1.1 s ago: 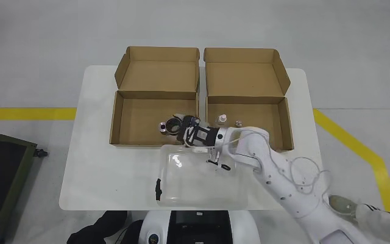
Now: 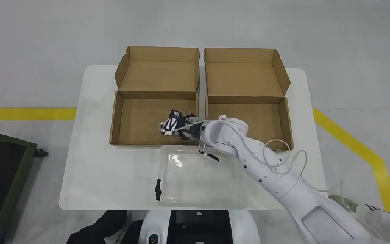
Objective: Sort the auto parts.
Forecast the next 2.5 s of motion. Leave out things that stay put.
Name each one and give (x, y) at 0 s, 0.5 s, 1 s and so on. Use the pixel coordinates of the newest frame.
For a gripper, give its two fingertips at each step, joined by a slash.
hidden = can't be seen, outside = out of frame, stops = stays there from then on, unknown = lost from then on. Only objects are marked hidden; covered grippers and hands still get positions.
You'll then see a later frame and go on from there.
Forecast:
robot's right gripper: (171, 131)/(177, 116) (170, 136)/(180, 112) (164, 136)/(180, 98) (181, 136)/(203, 95) (214, 147)/(243, 111) (252, 160)/(288, 130)

